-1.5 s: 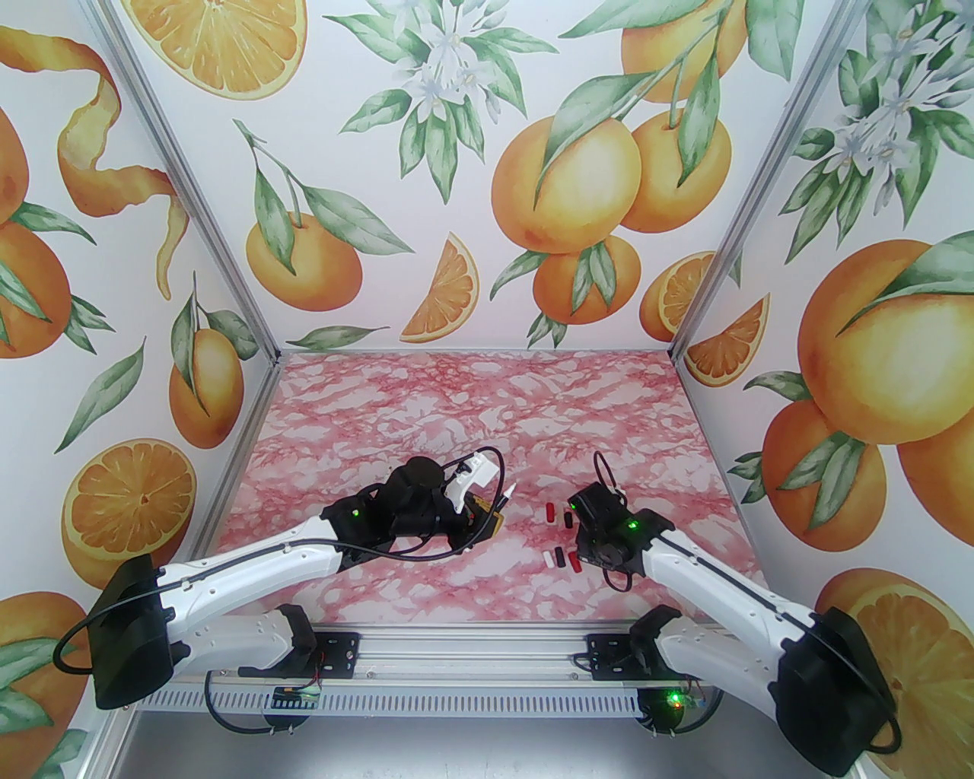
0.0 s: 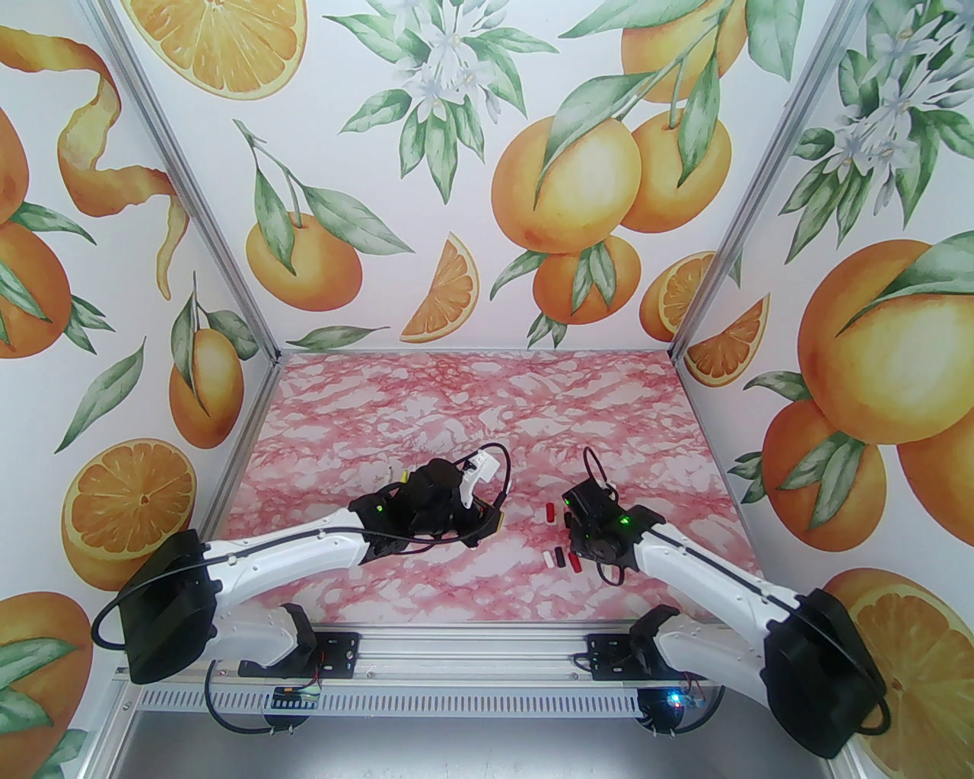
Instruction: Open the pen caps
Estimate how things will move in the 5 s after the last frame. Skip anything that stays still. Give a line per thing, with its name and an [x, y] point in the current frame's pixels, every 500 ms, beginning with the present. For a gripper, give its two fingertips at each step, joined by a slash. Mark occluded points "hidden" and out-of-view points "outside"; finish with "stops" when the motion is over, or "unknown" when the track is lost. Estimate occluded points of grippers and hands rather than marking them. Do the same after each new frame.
black pen with white tip: [490, 511] hidden hidden hidden [475, 496] stops
left gripper: [490, 510]/[499, 516] [484, 506]/[496, 510] [478, 504]/[492, 507] [473, 504]/[486, 507] [472, 504]/[485, 507] [469, 501]/[488, 505] [455, 476]/[489, 483] [390, 454]/[434, 461] [320, 456]/[371, 459] [299, 455]/[355, 457] [301, 445]/[359, 448]
right gripper: [568, 516]/[577, 510] [556, 522]/[578, 514] [549, 527]/[578, 519] [548, 528]/[578, 520] [548, 528]/[578, 520] [548, 528]/[578, 520] [550, 524]/[582, 517] [558, 510]/[595, 505] [559, 497]/[601, 494] [561, 484]/[604, 482] [568, 470]/[612, 468]

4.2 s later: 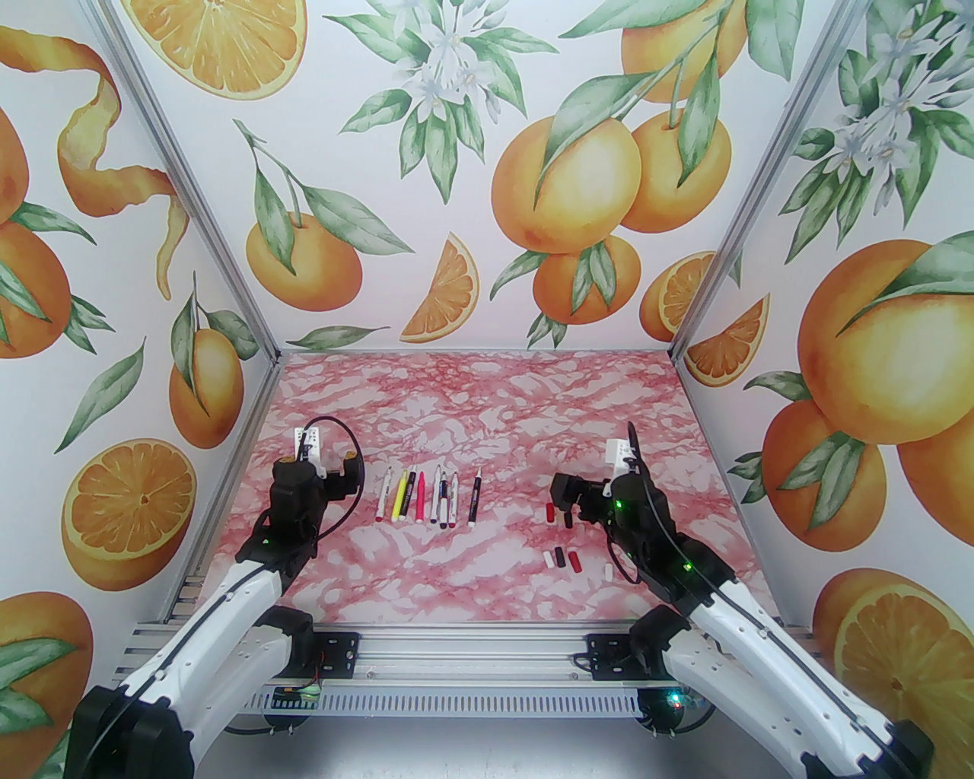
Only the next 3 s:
left gripper: [298, 461]/[353, 463] [300, 451]/[357, 453] [301, 441]/[361, 444] [308, 434]/[366, 438] stops
right gripper: [557, 493]/[600, 490] [564, 479]/[607, 476] [571, 464]/[615, 463] [595, 456]/[641, 456] [598, 454]/[647, 454] [594, 446]/[647, 450] [590, 440]/[648, 447]

